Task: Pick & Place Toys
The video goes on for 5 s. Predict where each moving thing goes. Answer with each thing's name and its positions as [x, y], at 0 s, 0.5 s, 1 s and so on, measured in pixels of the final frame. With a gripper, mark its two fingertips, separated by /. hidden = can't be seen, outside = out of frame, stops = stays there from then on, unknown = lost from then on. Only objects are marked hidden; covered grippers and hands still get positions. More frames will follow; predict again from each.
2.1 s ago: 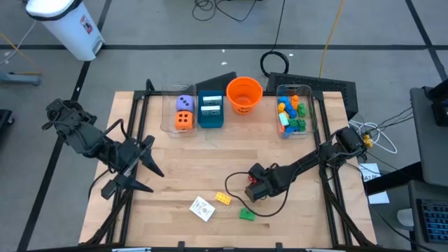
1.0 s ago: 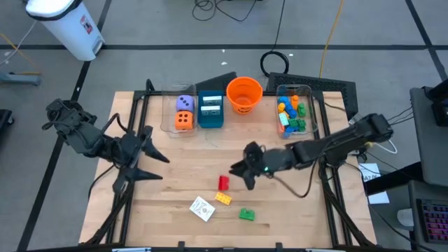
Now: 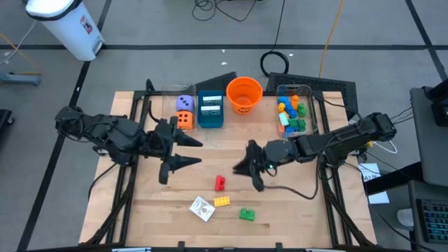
robot's left gripper: [204, 146]/[202, 161] [211, 162]/[209, 176] [214, 176]/[216, 188] [214, 180]/[220, 188] [209, 182]/[216, 188] [210, 186]/[217, 189] [214, 189]/[221, 191] [219, 189]/[225, 191] [219, 187]/[226, 189] [220, 182]/[227, 183] [223, 179]/[226, 180]
robot's right gripper: [233, 170]/[233, 167] [245, 189]/[244, 182] [253, 195]/[254, 185] [256, 198]/[256, 189] [258, 203]/[259, 194] stops

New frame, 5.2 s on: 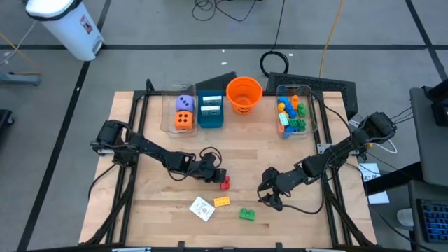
red toy block: [225, 183] [230, 178] [230, 161] [226, 131] [234, 130] [238, 131] [238, 133] [238, 135] [238, 136] [239, 132] [244, 125]
robot's left gripper: [223, 179]/[225, 179] [226, 176]/[227, 177] [238, 162]/[238, 162] [223, 129]/[223, 129] [235, 127]/[235, 127] [237, 130]/[237, 130] [237, 132]/[237, 132] [237, 134]/[237, 134] [237, 134]/[237, 135] [237, 134]/[238, 138] [225, 132]/[226, 139]
robot's right gripper: [258, 201]/[259, 191] [258, 201]/[258, 191] [251, 198]/[251, 189] [237, 161]/[235, 155] [233, 144]/[230, 138] [233, 144]/[230, 137] [232, 141]/[230, 134] [233, 140]/[231, 133] [232, 139]/[231, 135] [232, 139]/[231, 134] [236, 128]/[235, 124]

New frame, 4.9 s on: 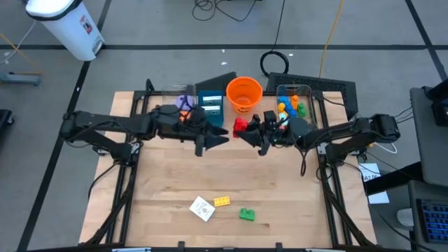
red toy block: [240, 127] [260, 112] [286, 98] [297, 105] [299, 115] stops
robot's left gripper: [230, 132]/[231, 139] [204, 125]/[204, 132] [183, 109]/[184, 118] [178, 118]/[178, 126] [185, 120]/[185, 128] [199, 118]/[200, 126] [202, 122]/[202, 130] [199, 126]/[198, 133] [177, 127]/[172, 136] [176, 143]/[170, 150] [199, 177]/[192, 186]
robot's right gripper: [234, 132]/[233, 128] [252, 117]/[253, 113] [284, 103]/[289, 101] [294, 113]/[300, 111] [297, 120]/[303, 119] [299, 118]/[305, 118] [297, 116]/[304, 117] [293, 114]/[301, 114] [271, 95]/[276, 97] [248, 114]/[246, 113] [240, 177]/[237, 171]

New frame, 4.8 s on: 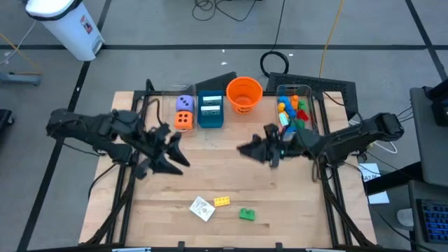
yellow toy block: [222, 202] [222, 202] [222, 202] [222, 202] [222, 202] [221, 198] [226, 175] [251, 133] [289, 105] [287, 113] [285, 113]
robot's left gripper: [188, 164]/[181, 172] [213, 188]/[208, 197] [212, 194]/[207, 203] [210, 193]/[206, 202] [214, 187]/[211, 197] [216, 188]/[212, 197] [215, 188]/[212, 196] [207, 179]/[202, 189] [203, 175]/[198, 185] [204, 173]/[200, 183] [200, 162]/[197, 171]
robot's right gripper: [241, 148]/[237, 145] [246, 202]/[245, 192] [224, 221]/[221, 210] [221, 212]/[219, 197] [224, 205]/[223, 191] [224, 203]/[222, 193] [222, 189]/[222, 182] [254, 132]/[257, 125] [288, 110]/[294, 107] [288, 120]/[294, 118] [285, 121]/[291, 119]

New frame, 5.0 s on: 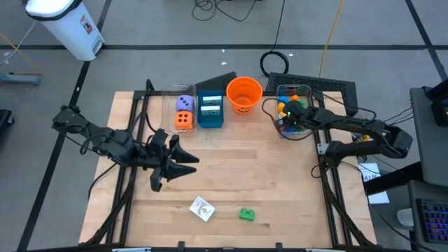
white card: [202, 209] [202, 209] [202, 209] [202, 209] [202, 209] [202, 209] [202, 209] [204, 205] [206, 197] [212, 188] [214, 185]
robot's left gripper: [200, 162]/[197, 171] [200, 161]/[196, 170] [200, 161]/[196, 170] [202, 154]/[199, 163] [209, 160]/[207, 169] [205, 205]/[206, 213] [193, 234]/[198, 240] [197, 225]/[203, 230] [204, 209]/[209, 214] [212, 192]/[217, 198] [207, 181]/[212, 187]
robot's right gripper: [285, 121]/[291, 119] [283, 120]/[290, 118] [279, 115]/[288, 112] [270, 114]/[274, 110] [257, 160]/[256, 151] [247, 198]/[246, 190] [242, 196]/[243, 189] [241, 194]/[242, 188] [241, 194]/[242, 187] [241, 193]/[241, 186] [240, 189]/[240, 182]

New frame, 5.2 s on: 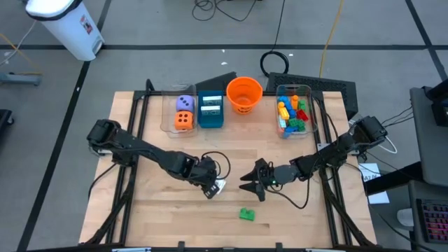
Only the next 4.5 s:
white card: [214, 185] [214, 185] [214, 185] [215, 186] [214, 190] [213, 194] [213, 195] [213, 195] [213, 195] hidden
robot's left gripper: [208, 180]/[213, 186] [208, 185]/[213, 190] [208, 184]/[213, 190] [208, 191]/[214, 196] [206, 198]/[211, 204] [214, 193]/[215, 202] [212, 187]/[210, 197] [210, 186]/[208, 203] [212, 188]/[208, 207] [216, 187]/[213, 206]

